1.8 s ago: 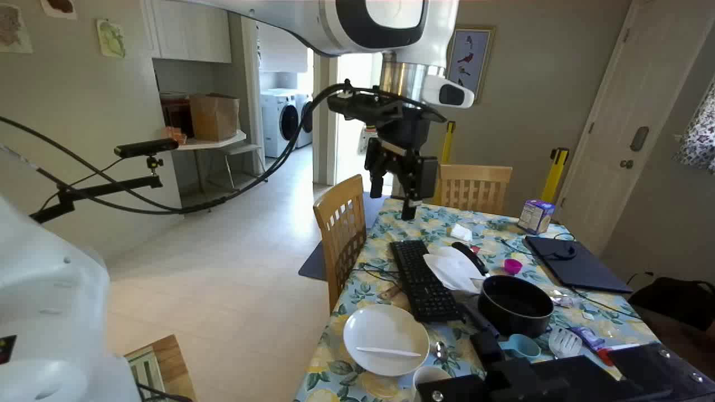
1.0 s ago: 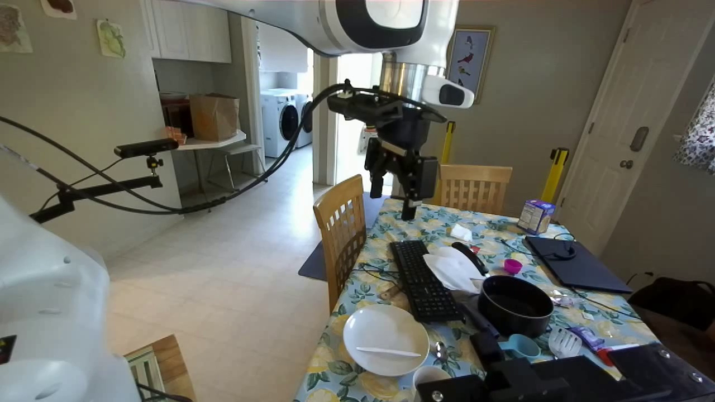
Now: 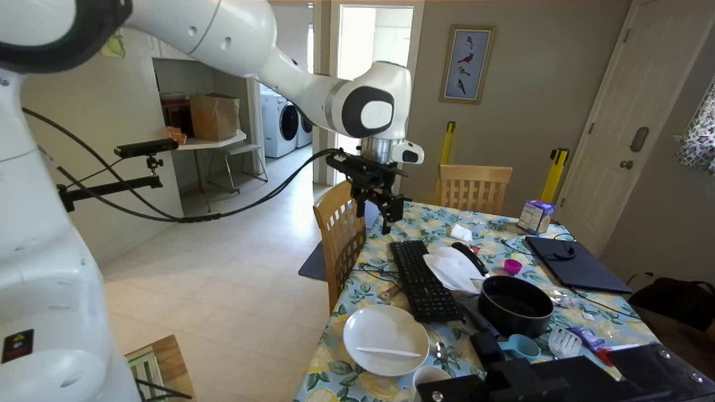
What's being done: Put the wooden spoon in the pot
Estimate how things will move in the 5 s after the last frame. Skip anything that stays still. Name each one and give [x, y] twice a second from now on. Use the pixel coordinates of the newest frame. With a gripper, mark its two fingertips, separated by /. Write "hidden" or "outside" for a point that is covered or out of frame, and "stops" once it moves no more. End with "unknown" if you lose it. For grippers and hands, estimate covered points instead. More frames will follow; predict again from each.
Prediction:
gripper: [387, 232]/[363, 217] [382, 261]/[360, 245] [385, 265]/[364, 249] [386, 274]/[368, 256] [385, 281]/[367, 265] [392, 281]/[373, 266] [396, 289]/[377, 273] [398, 296]/[379, 281] [395, 295]/[378, 283] [395, 295]/[381, 284] [396, 296]/[383, 286]

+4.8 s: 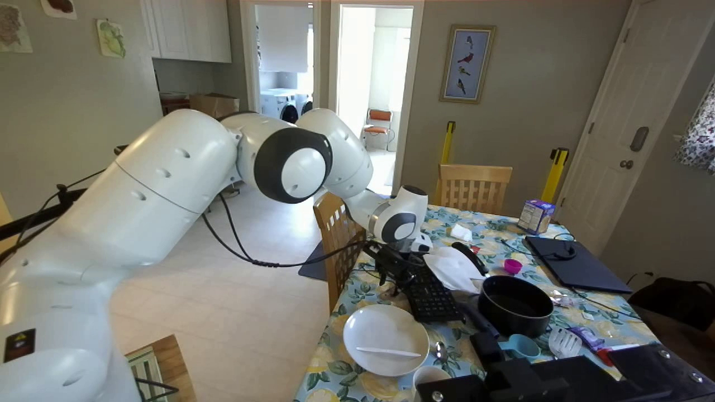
wooden spoon: [418, 278] [418, 278] [417, 277] [412, 274] [399, 270] [388, 264] [381, 259] [374, 258] [374, 254] [376, 249] [377, 237]
black keyboard: [423, 280] [423, 280] [423, 280] [419, 281] [411, 283] [405, 284] [408, 283] [417, 287] stops
gripper: [396, 295]/[383, 285] [396, 297]/[385, 289] [394, 296]/[387, 291] [388, 293]/[381, 287] [376, 287]/[370, 281] [369, 276]/[363, 269] [366, 262]/[361, 255] [359, 257]/[355, 249] [359, 251]/[356, 243] [362, 241]/[360, 233] [360, 225]/[358, 216]

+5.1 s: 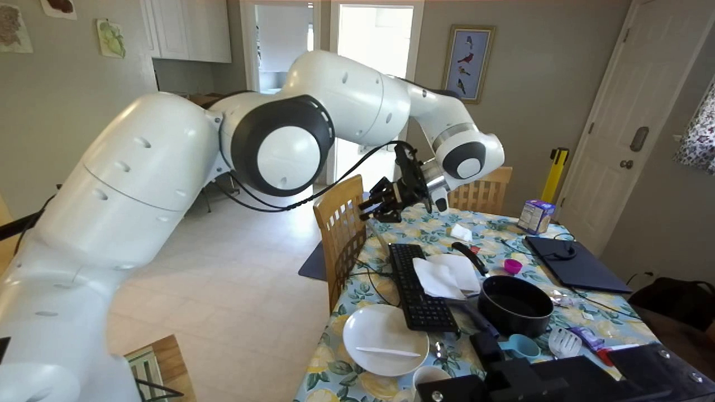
wooden spoon: [379, 234] [409, 235] [444, 243] [473, 260] [481, 276] [481, 285] [484, 284] [486, 286] [488, 291] [492, 294] [497, 297]
gripper: [362, 220]/[360, 212] [384, 220]/[383, 211] [416, 233]/[414, 224] [442, 249]/[442, 241] [443, 264]/[443, 255] [444, 271]/[444, 263] [446, 275]/[445, 268] [453, 277]/[451, 269] [453, 282]/[450, 274] [459, 282]/[455, 273] [462, 271]/[454, 252]

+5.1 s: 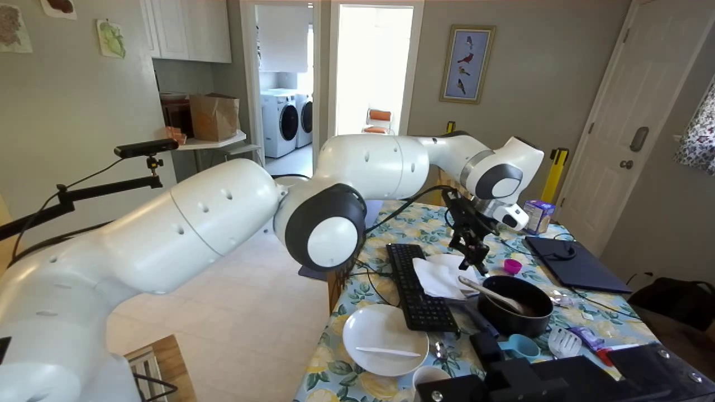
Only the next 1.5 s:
gripper: [462, 269]/[453, 249] [463, 247]/[447, 229] [466, 233]/[446, 219] [466, 234]/[447, 220]

